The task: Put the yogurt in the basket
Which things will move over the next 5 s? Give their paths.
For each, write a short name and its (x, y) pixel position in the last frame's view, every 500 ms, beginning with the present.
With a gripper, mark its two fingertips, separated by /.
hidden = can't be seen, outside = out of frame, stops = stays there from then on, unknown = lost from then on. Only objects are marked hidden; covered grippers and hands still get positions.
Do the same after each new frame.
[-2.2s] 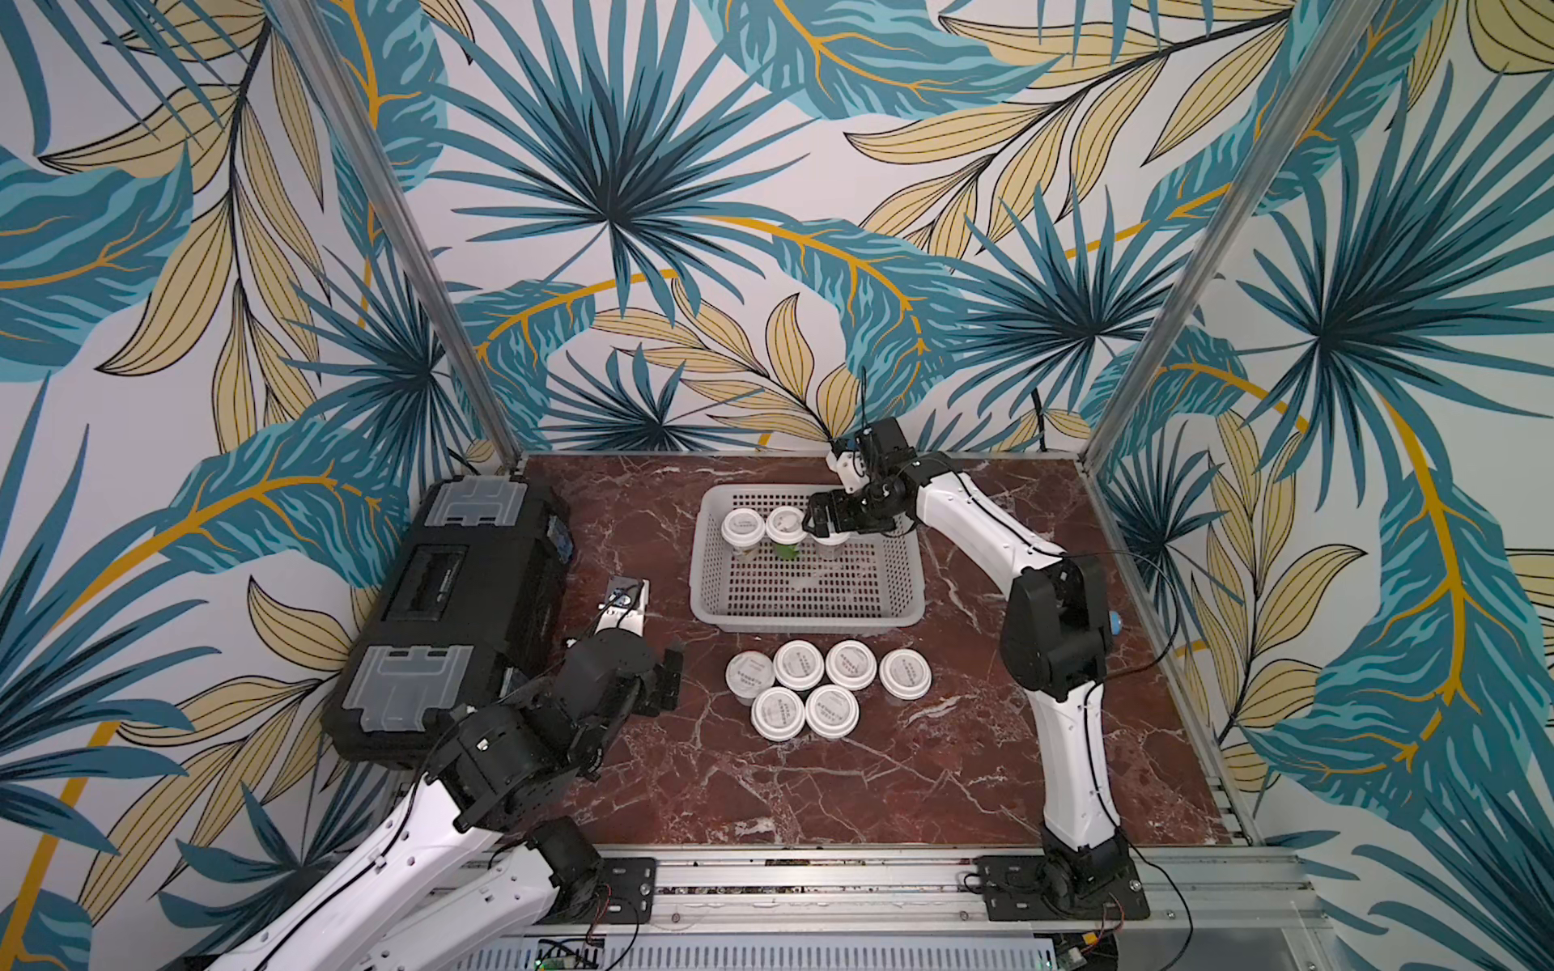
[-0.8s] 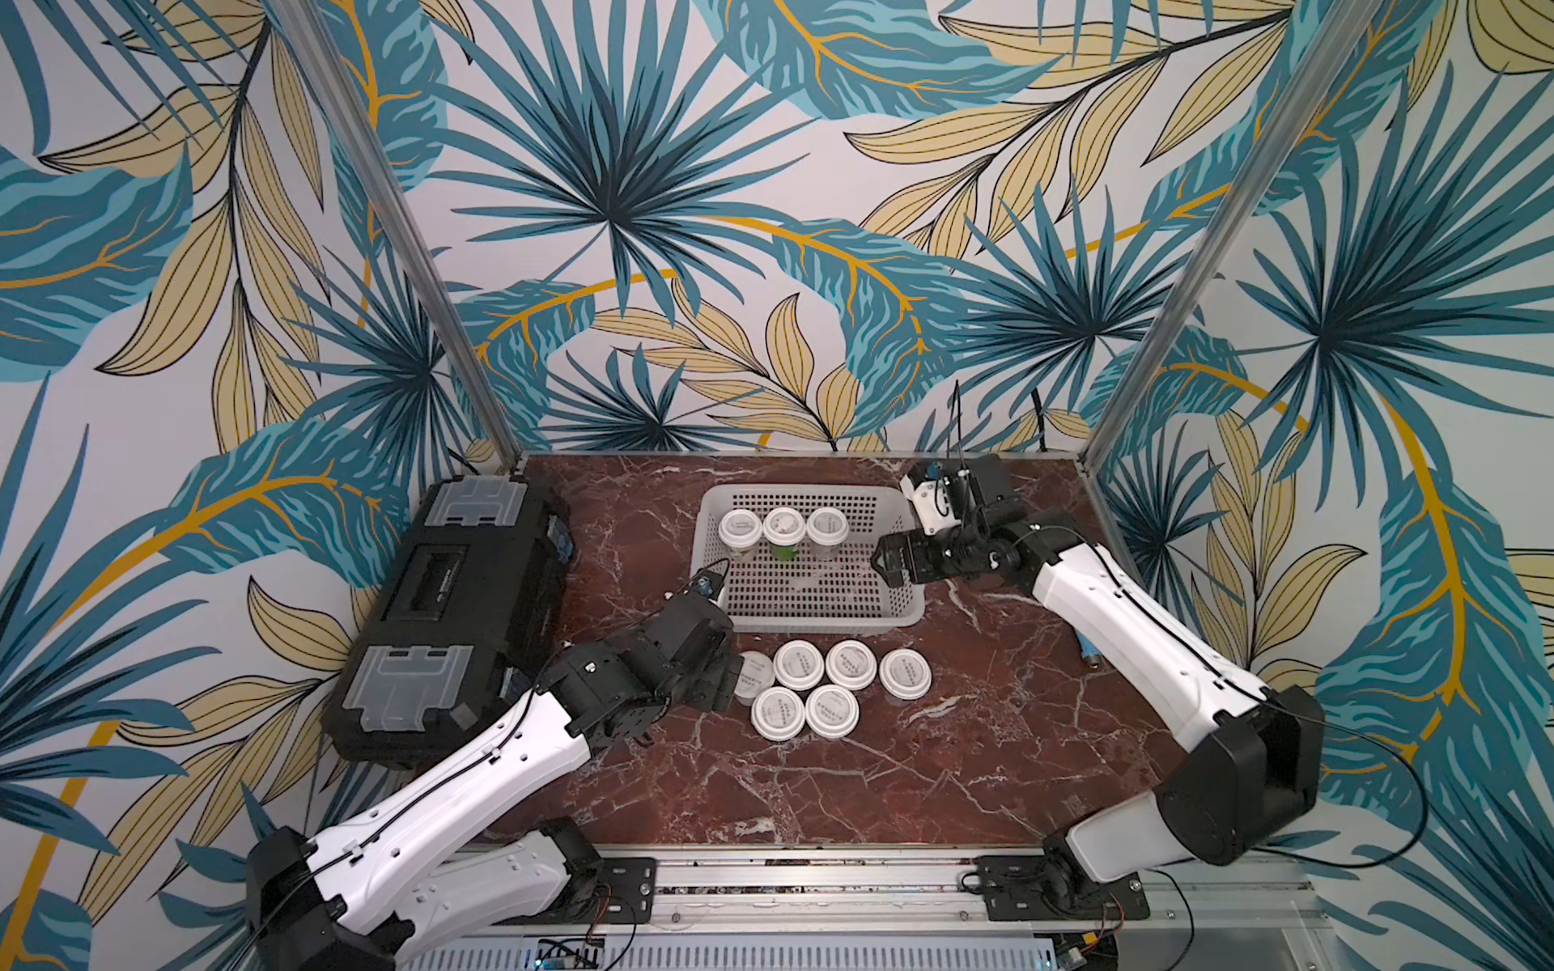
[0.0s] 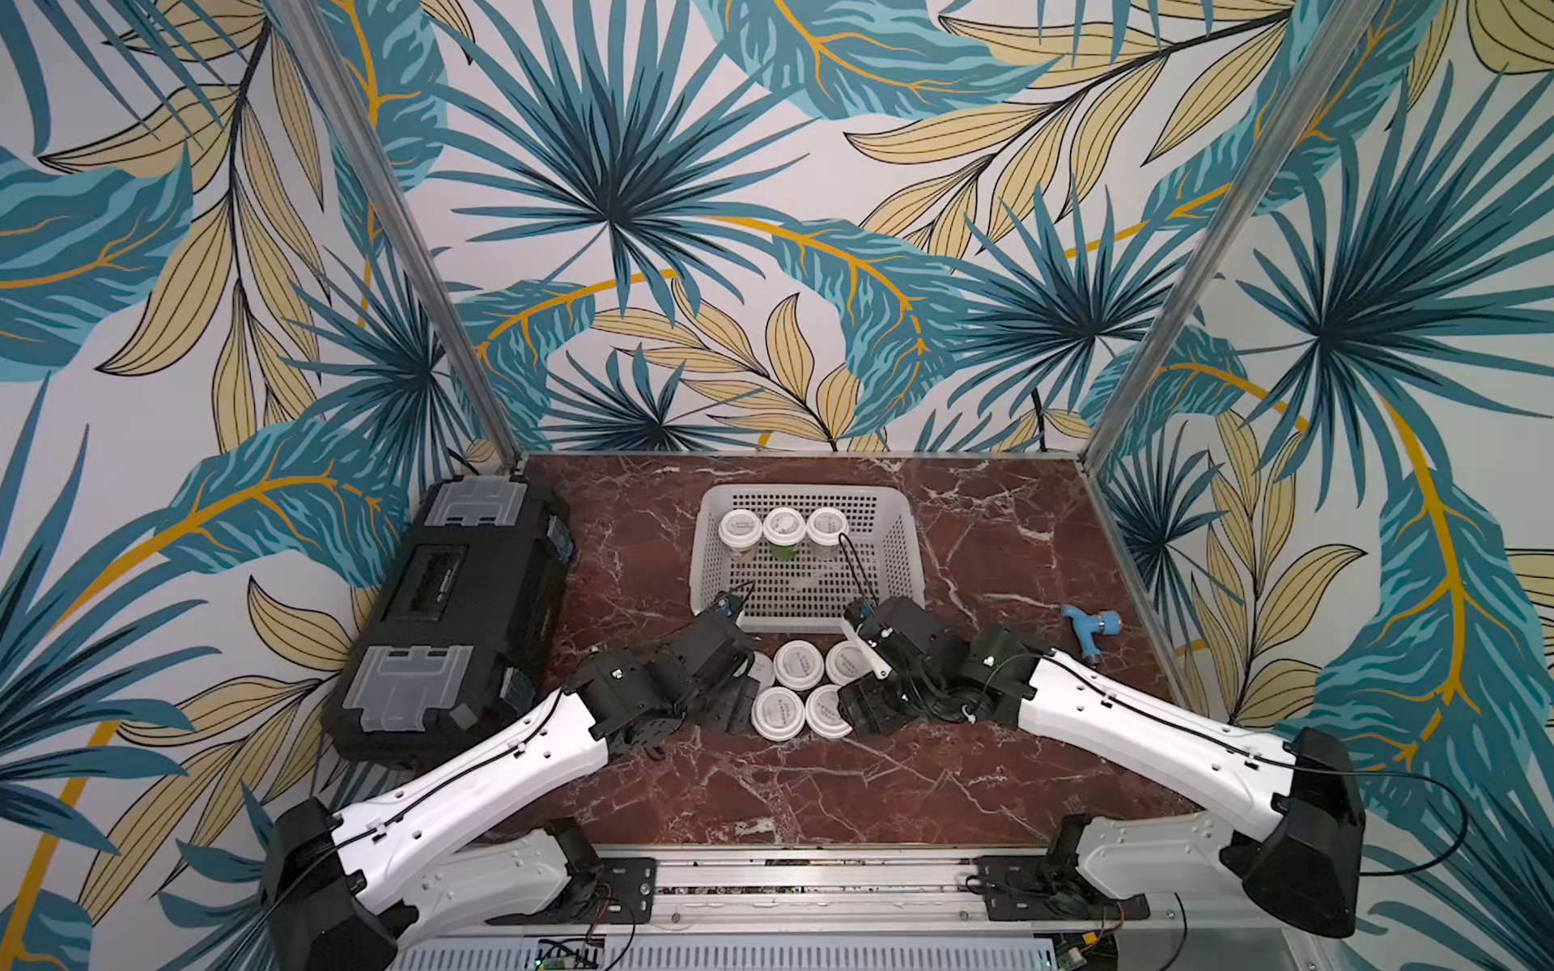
white yogurt cup: (830, 711) (830, 711) (830, 711) (830, 711) (830, 711) (830, 711) (830, 711) (830, 711) (844, 711) (855, 682) (868, 604)
robot's right gripper: (841, 712)/(890, 684) (812, 731)/(860, 697) (812, 730)/(860, 695) (810, 729)/(859, 695) (810, 724)/(855, 694) (812, 722)/(855, 693) (814, 725)/(857, 696) (817, 724)/(855, 698) (834, 727)/(872, 699) (840, 703)/(878, 675) (856, 608)/(896, 588)

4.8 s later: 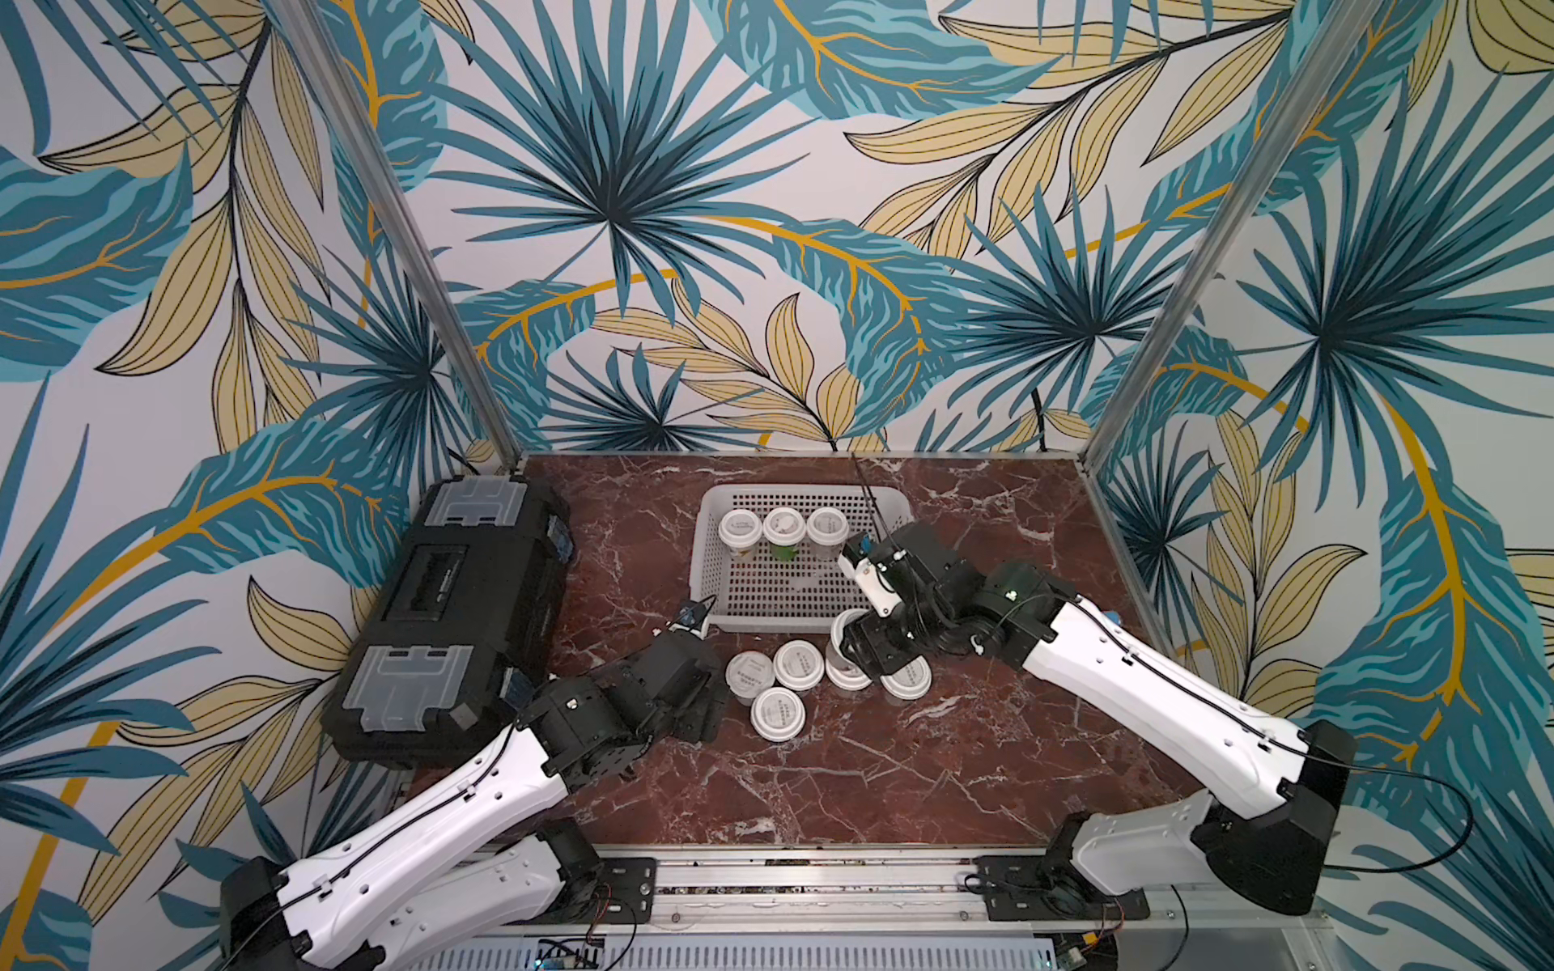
white yogurt cup: (860, 638) (878, 563) (883, 530) (880, 522) stops
robot's left gripper: (660, 674)/(719, 694) (660, 674)/(719, 694) (660, 674)/(719, 694) (662, 671)/(720, 692) (662, 670)/(721, 692) (662, 671)/(720, 693) (661, 669)/(720, 691) (661, 669)/(720, 691) (662, 666)/(721, 688) (677, 665)/(744, 694) (702, 675)/(766, 709)
robot's right gripper: (845, 648)/(885, 624) (862, 565)/(903, 549) (866, 532)/(905, 519) (864, 524)/(902, 513) (858, 521)/(894, 511) (853, 526)/(889, 516) (848, 526)/(890, 515) (854, 517)/(902, 505) (872, 518)/(925, 508) (898, 612)/(949, 603) (919, 605)/(973, 603)

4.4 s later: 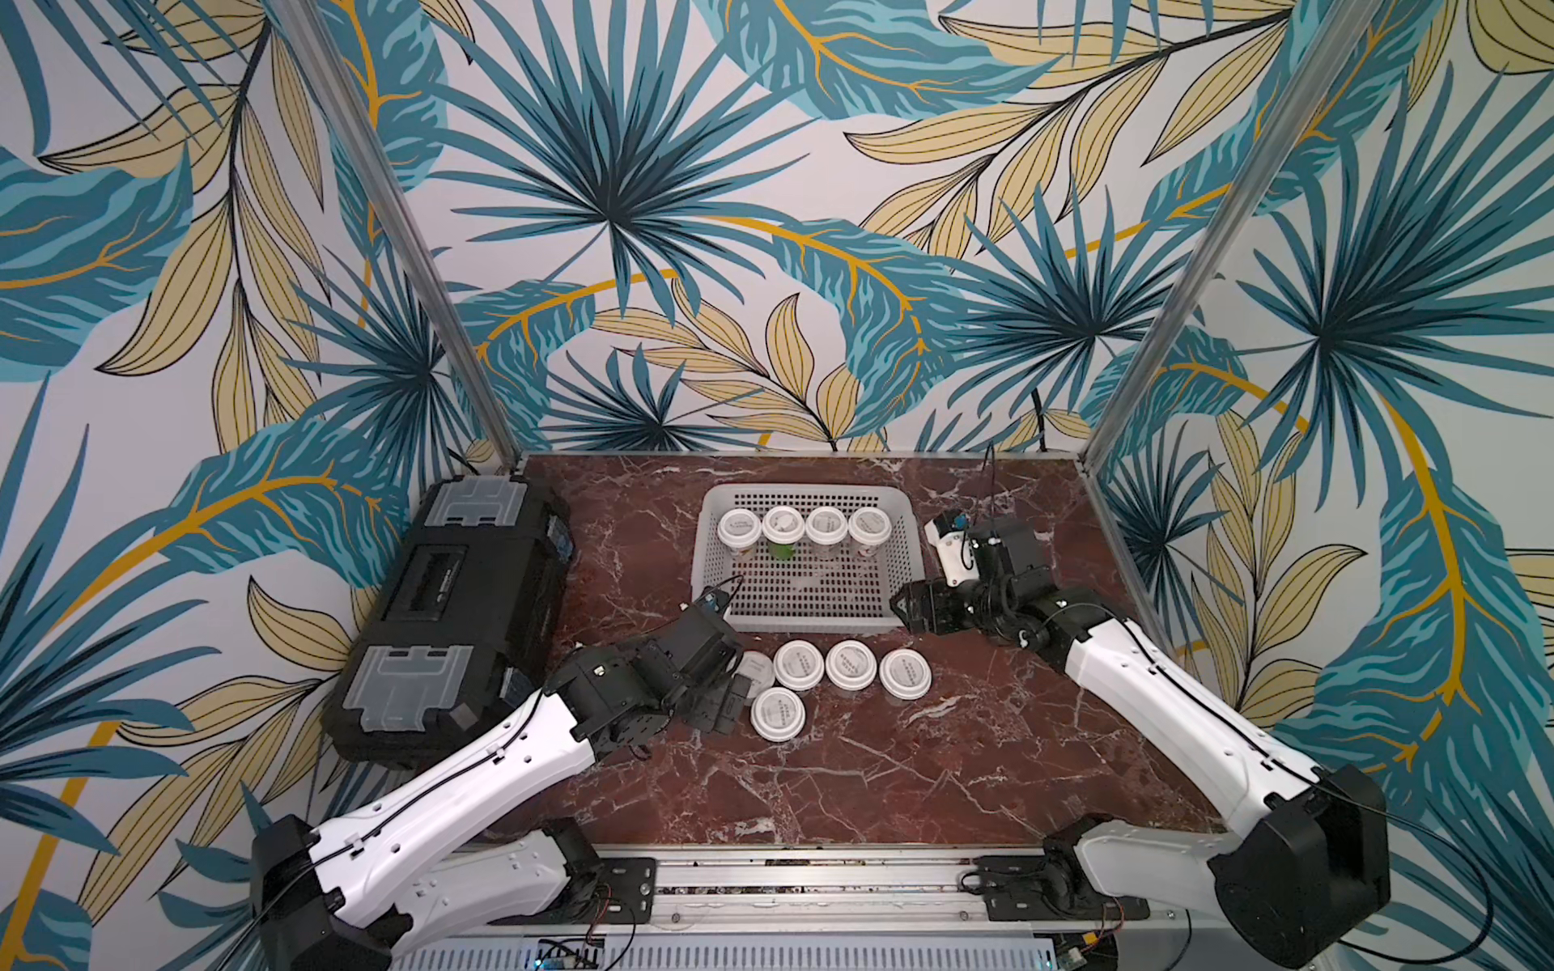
robot's left gripper: (670, 666)/(737, 694) (696, 673)/(761, 705) (725, 689)/(785, 727) (748, 690)/(802, 723) (753, 694)/(805, 728) (758, 698)/(805, 729) (760, 703)/(806, 734) (761, 705)/(801, 732) (746, 702)/(786, 730) (741, 637)/(785, 666) (733, 562)/(777, 587)
robot's right gripper: (892, 601)/(943, 592) (915, 609)/(967, 606) (925, 596)/(979, 595) stops

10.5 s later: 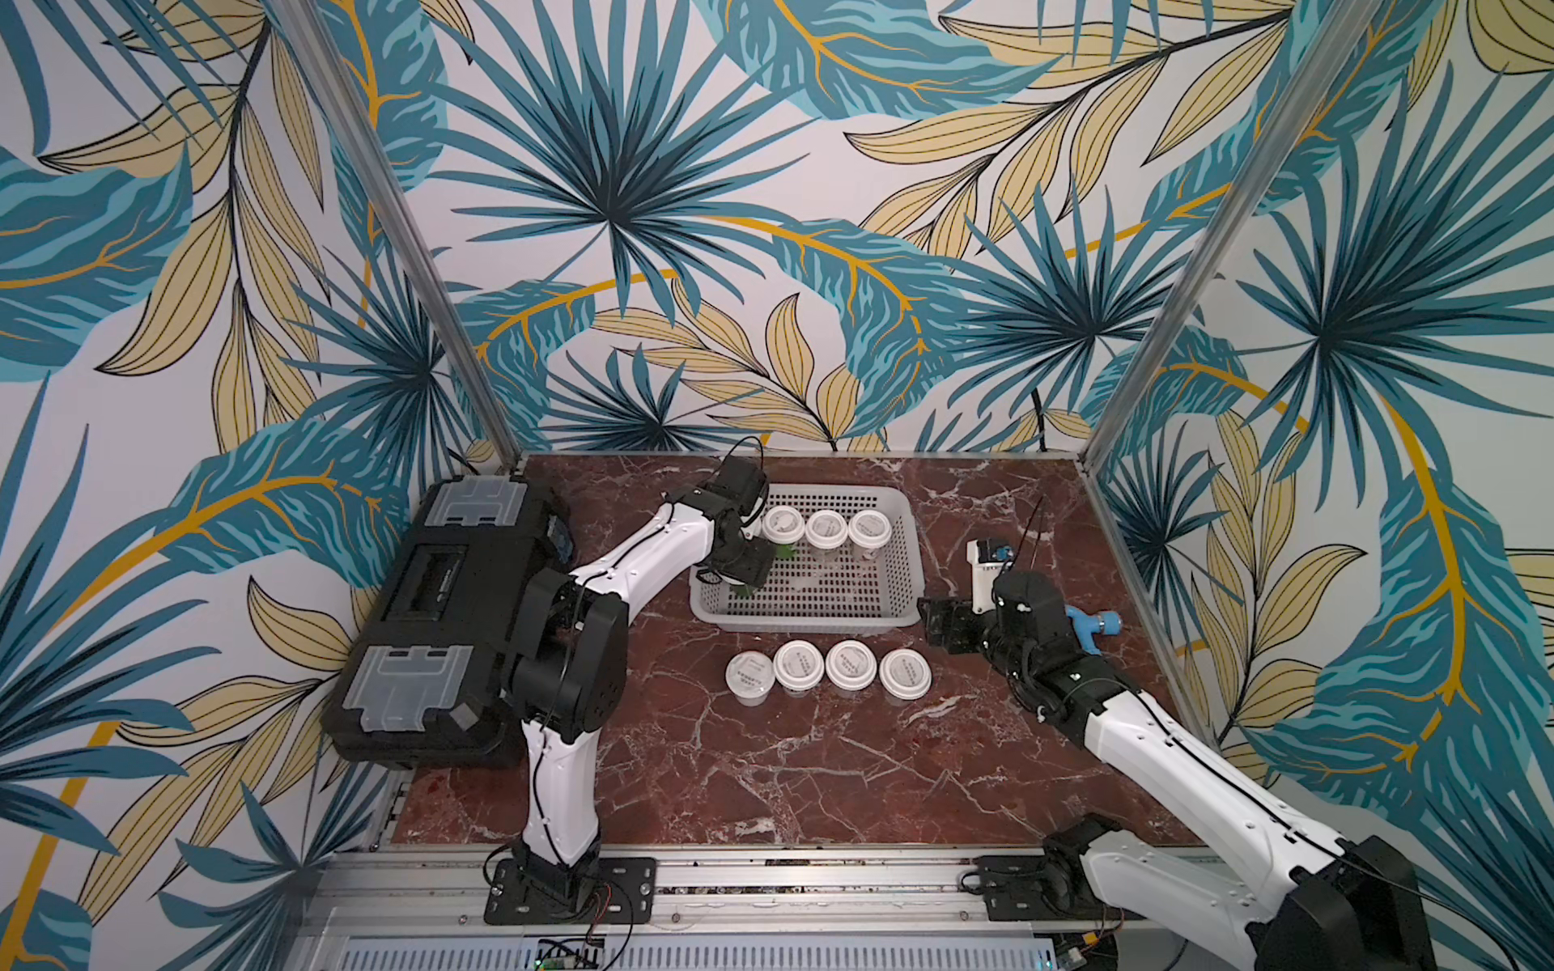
robot's left gripper: (719, 559)/(762, 574) (712, 544)/(761, 562) (714, 527)/(768, 545) (694, 556)/(751, 572) (688, 554)/(747, 569) stops
robot's right gripper: (920, 599)/(974, 597) (920, 599)/(974, 597) (920, 599)/(973, 597) (916, 595)/(972, 588) (925, 652)/(982, 641) (911, 673)/(965, 661) (895, 675)/(944, 662) (888, 678)/(939, 663) stops

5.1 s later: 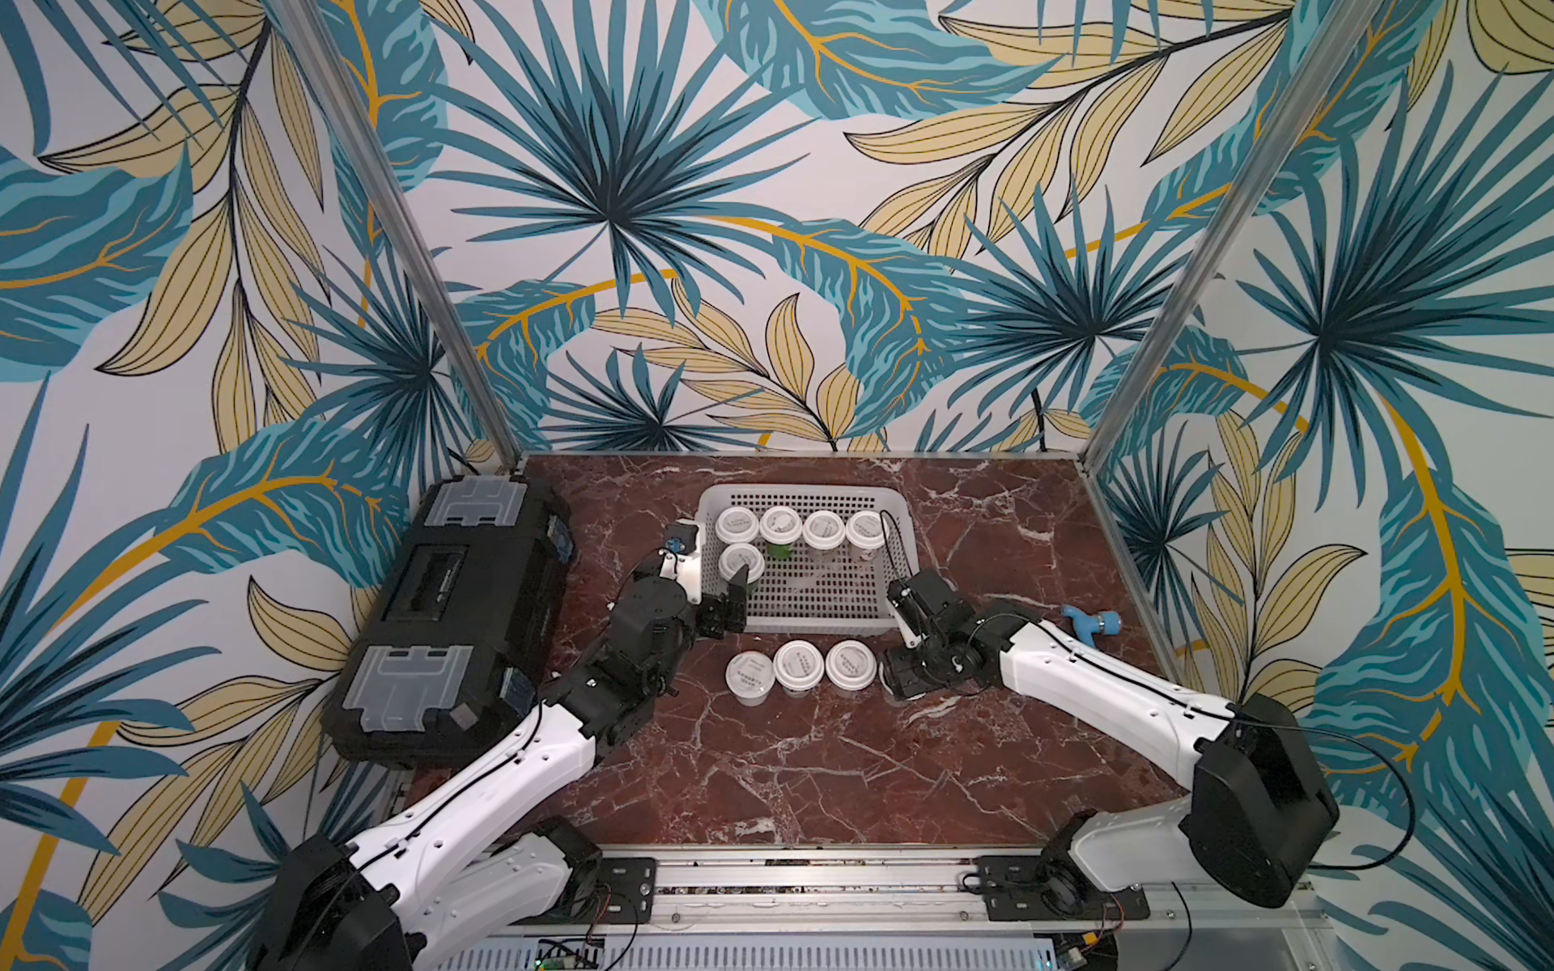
white yogurt cup: (903, 675) (908, 664) (891, 635) (853, 595) (821, 567) (808, 558) (795, 552) stops
robot's left gripper: (680, 556)/(745, 569) (680, 556)/(745, 568) (679, 556)/(744, 568) (656, 564)/(722, 571) (644, 562)/(709, 564) (648, 564)/(712, 566) stops
robot's right gripper: (889, 678)/(927, 665) (899, 666)/(937, 653) (885, 637)/(925, 620) (836, 590)/(874, 572) (807, 569)/(844, 550) (781, 552)/(816, 534) (781, 552)/(814, 535) (775, 554)/(808, 536) stops

